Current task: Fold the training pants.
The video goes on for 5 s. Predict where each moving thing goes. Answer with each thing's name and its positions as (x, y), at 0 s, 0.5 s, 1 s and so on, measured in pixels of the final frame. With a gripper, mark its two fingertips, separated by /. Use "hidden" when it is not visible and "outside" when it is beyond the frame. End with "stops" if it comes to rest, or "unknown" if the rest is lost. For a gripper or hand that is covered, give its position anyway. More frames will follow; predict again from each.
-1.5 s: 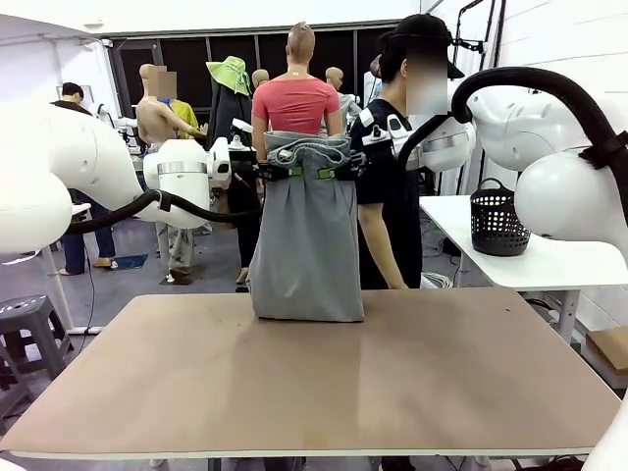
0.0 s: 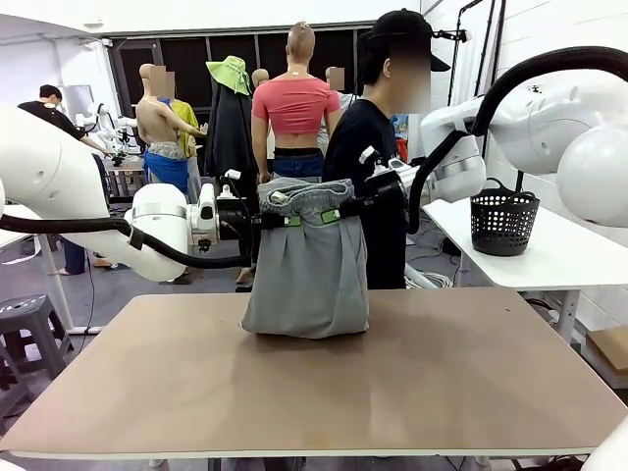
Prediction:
grey training pants: (308, 261) (307, 276) (307, 295) (307, 303) (306, 314) (304, 332) (304, 329) (306, 323) stops
robot's left gripper: (302, 221)/(302, 221) (299, 236)/(299, 237) (298, 264)/(297, 265) (299, 276)/(299, 277) (297, 285)/(296, 287) (291, 315)/(291, 317) (291, 306)/(291, 309) (297, 293)/(296, 295) (298, 295)/(298, 297) stops
robot's right gripper: (322, 220)/(322, 219) (321, 234)/(321, 234) (322, 264)/(322, 263) (322, 276)/(322, 275) (321, 284)/(320, 282) (315, 317)/(315, 314) (315, 309)/(314, 307) (318, 297)/(317, 295) stops

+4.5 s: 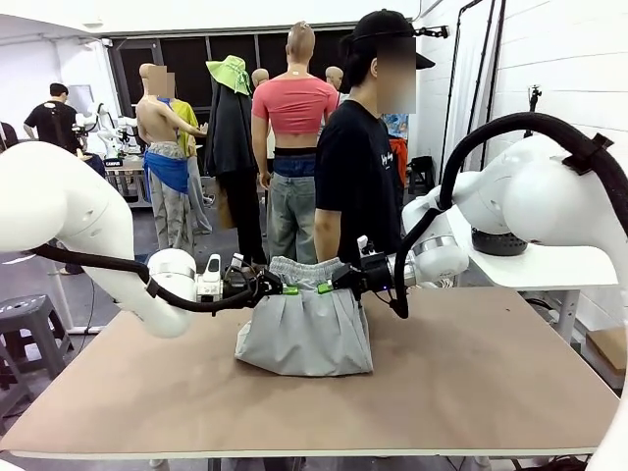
robot's left gripper: (299, 293)/(299, 295) (302, 293)/(302, 295) (304, 295)/(303, 297) (303, 296)/(303, 299) (303, 305)/(302, 308) (303, 305)/(302, 308) (303, 304)/(302, 307) (295, 301)/(293, 312) (278, 289)/(272, 313) (245, 277)/(238, 307) (243, 277)/(236, 307)
robot's right gripper: (318, 293)/(317, 291) (320, 294)/(319, 292) (322, 295)/(321, 293) (321, 296)/(320, 294) (322, 302)/(321, 300) (322, 303)/(321, 301) (322, 303)/(321, 300) (333, 305)/(328, 295) (354, 303)/(342, 281) (378, 292)/(362, 268) (380, 291)/(363, 268)

